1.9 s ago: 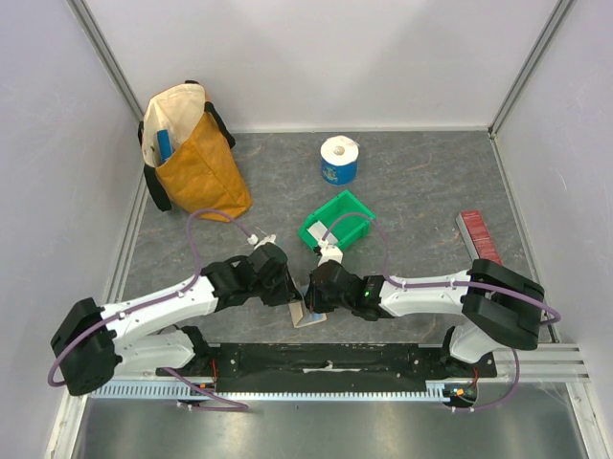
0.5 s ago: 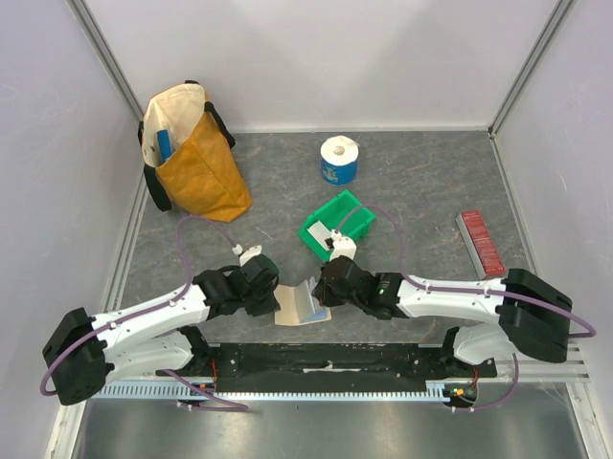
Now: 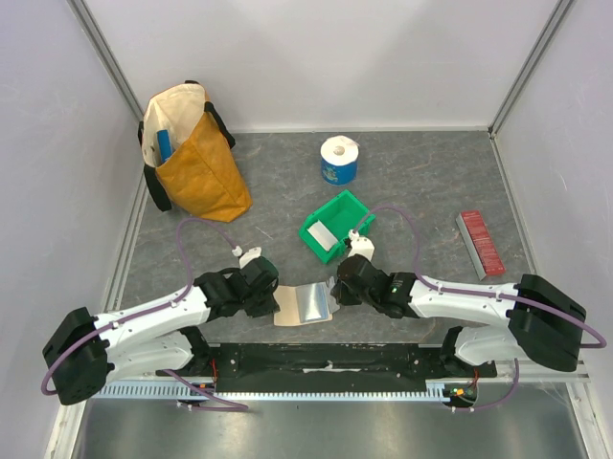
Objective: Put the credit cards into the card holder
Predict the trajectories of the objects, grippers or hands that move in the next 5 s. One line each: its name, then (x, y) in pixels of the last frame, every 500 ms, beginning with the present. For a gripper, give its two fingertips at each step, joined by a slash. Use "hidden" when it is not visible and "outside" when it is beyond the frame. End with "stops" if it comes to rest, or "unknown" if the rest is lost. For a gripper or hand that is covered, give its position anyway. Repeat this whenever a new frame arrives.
beige card holder with clear sleeves: (303, 304) (304, 304) (306, 304) (311, 303) (316, 302) (319, 299) stops
silver credit card: (332, 292) (330, 292) (321, 294) (315, 292) (322, 293) (328, 294) (328, 296) (325, 297) (322, 299) stops
robot's left gripper: (278, 308)/(278, 308) (278, 308)/(278, 308) (282, 309)/(282, 309) (287, 306)/(287, 306) (292, 306)/(292, 306) (295, 305)/(295, 305) stops
robot's right gripper: (333, 291)/(333, 291) (329, 293)/(329, 293) (318, 296)/(318, 296) (308, 292)/(308, 292) (321, 291)/(321, 291) (326, 293)/(326, 293) (325, 296)/(325, 296) (325, 298)/(325, 298) (318, 299)/(318, 299) (317, 298)/(330, 299) (314, 300)/(322, 301)

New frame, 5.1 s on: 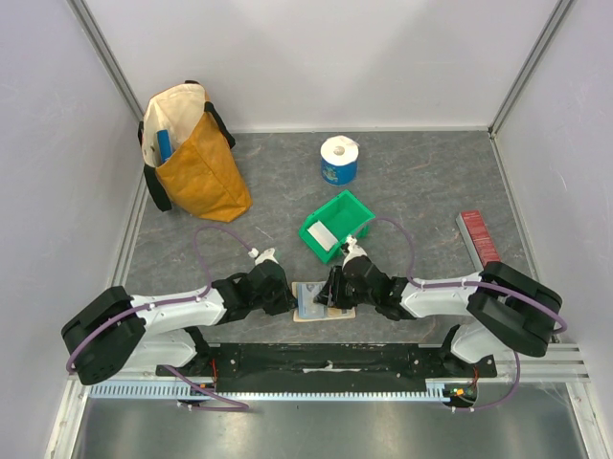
robot's right gripper: (315, 301)/(321, 301) (314, 300)/(321, 300) (324, 294)/(335, 294) (319, 290)/(331, 291) (334, 293)/(347, 294) (332, 295)/(342, 296) (333, 292)/(333, 292) (325, 295)/(329, 295) (319, 297)/(326, 297) stops

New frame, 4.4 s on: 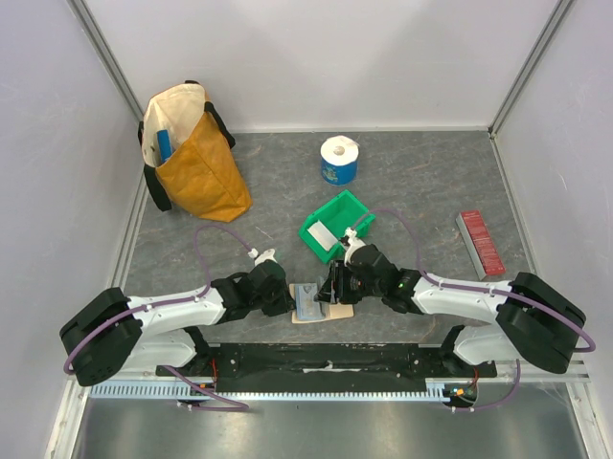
silver credit card: (308, 302) (308, 303) (307, 303) (306, 301) (306, 300) (306, 299) (306, 298) (311, 297) (315, 296) (319, 296) (325, 296)
robot's right gripper: (315, 298)/(325, 298) (318, 298)/(328, 297) (330, 294)/(341, 294) (336, 279)/(350, 278) (313, 261)/(328, 259) (297, 303)/(312, 299) (300, 305)/(310, 302) (305, 301)/(315, 298) (309, 299)/(319, 296) (315, 296)/(326, 292) (326, 294)/(336, 291)

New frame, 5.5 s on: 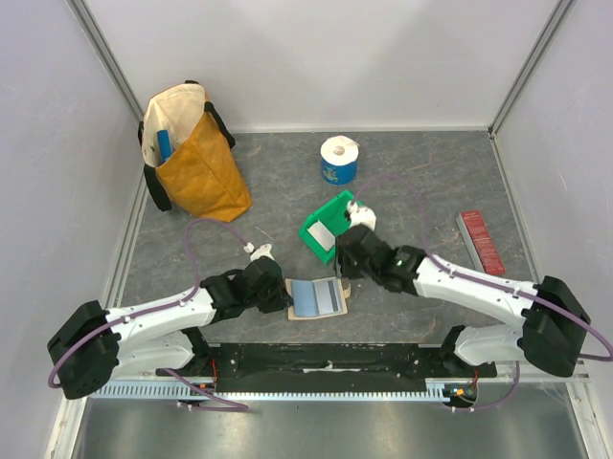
robot's right gripper: (335, 266)/(347, 264) (326, 233)/(339, 231) (315, 227)/(333, 223) (312, 233)/(331, 229) (314, 233)/(329, 230) (317, 231)/(328, 229) (321, 229)/(328, 228) (323, 227)/(327, 226) (320, 226)/(332, 224) (317, 230)/(332, 227) (320, 231)/(328, 230)

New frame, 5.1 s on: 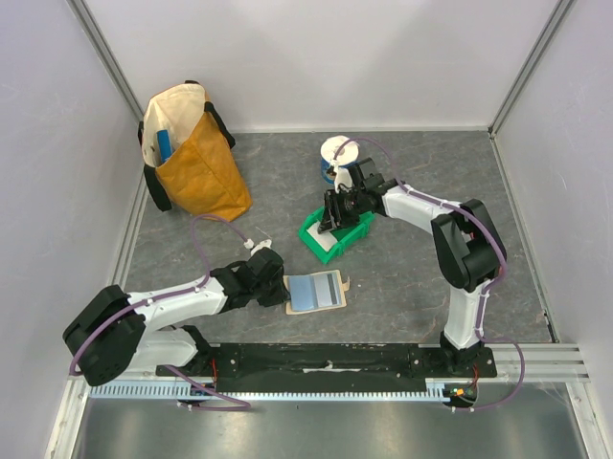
silver credit card: (322, 234) (322, 234) (328, 230) (332, 227) (333, 226) (333, 236) (333, 256) (332, 275) (329, 286) (328, 293) (329, 296)
robot's right gripper: (320, 231)/(328, 230) (322, 229)/(327, 228) (330, 226)/(330, 226) (334, 226)/(334, 226) (333, 229)/(333, 229) (339, 210)/(339, 210) (334, 211)/(334, 211) (334, 272)/(334, 272) (325, 288)/(325, 288) (330, 294)/(330, 294) (325, 297)/(325, 297)

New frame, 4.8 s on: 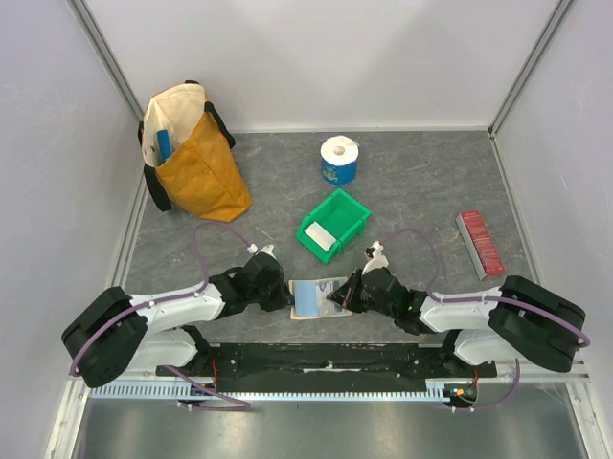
robot's right gripper: (328, 297)/(328, 297) (324, 296)/(324, 296) (328, 293)/(328, 293) (327, 292)/(327, 292) (330, 292)/(330, 292) (330, 292)/(330, 292) (329, 292)/(329, 292) (324, 296)/(324, 296) (320, 297)/(320, 297) (324, 295)/(338, 297) (313, 298)/(324, 299)

